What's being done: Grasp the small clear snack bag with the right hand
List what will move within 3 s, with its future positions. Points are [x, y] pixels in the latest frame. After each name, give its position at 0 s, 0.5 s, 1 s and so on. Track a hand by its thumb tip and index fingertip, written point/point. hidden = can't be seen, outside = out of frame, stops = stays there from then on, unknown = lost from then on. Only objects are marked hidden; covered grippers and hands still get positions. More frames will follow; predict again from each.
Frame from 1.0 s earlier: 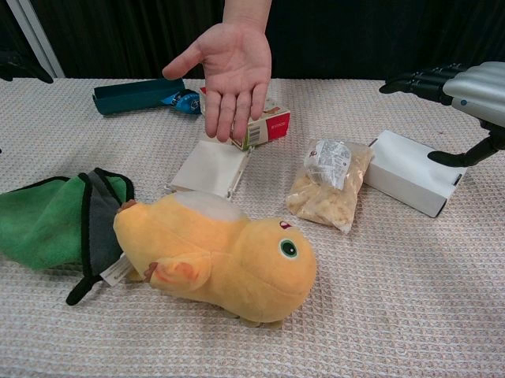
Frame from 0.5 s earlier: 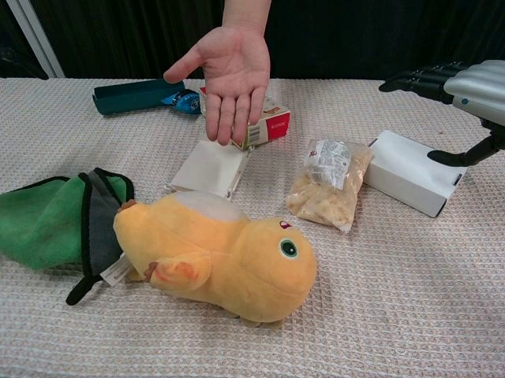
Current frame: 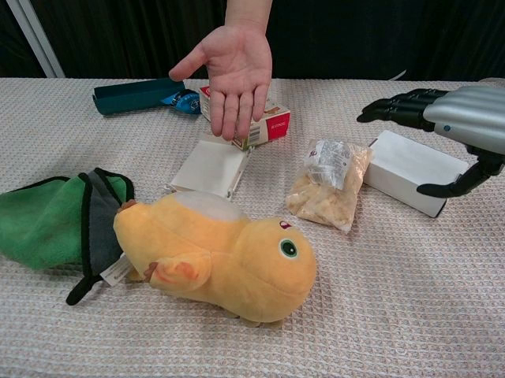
small clear snack bag: [330, 183] [323, 183] [330, 186] [349, 139] [334, 38] [266, 43] [260, 63]
right robot hand: [417, 189]/[357, 119] [361, 212]/[298, 148] [342, 207]/[291, 154] [345, 154]/[312, 113] [328, 52]/[300, 9] [256, 57]/[237, 20] [256, 78]/[236, 28]
human hand: [171, 76]/[217, 134] [174, 75]/[219, 132] [177, 67]/[219, 122] [184, 64]/[225, 117] [193, 68]/[234, 117] [198, 70]/[238, 109] [203, 75]/[240, 103]

